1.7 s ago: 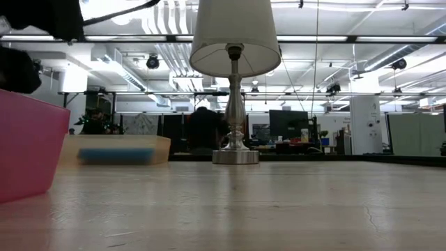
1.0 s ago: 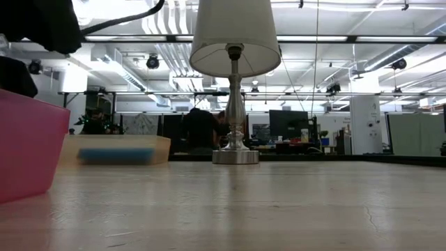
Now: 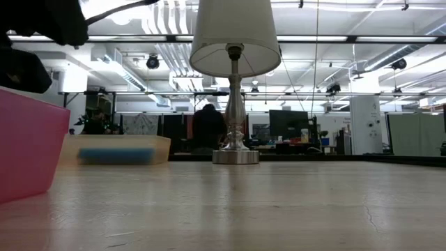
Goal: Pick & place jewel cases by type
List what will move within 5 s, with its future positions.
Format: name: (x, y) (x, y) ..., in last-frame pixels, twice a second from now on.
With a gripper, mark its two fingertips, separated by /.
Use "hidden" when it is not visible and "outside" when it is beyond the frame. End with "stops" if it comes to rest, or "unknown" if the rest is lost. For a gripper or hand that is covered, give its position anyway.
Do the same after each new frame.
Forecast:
robot's left gripper: outside outside outside outside outside outside outside (124, 29)/(124, 29) (115, 52)/(115, 52) (106, 51)/(106, 51) (95, 42)/(95, 42)
robot's right gripper: outside outside outside outside outside outside (363, 5)/(363, 5) (371, 35)/(371, 36) (363, 47)/(363, 47) (365, 49)/(365, 49) (375, 43)/(375, 43)

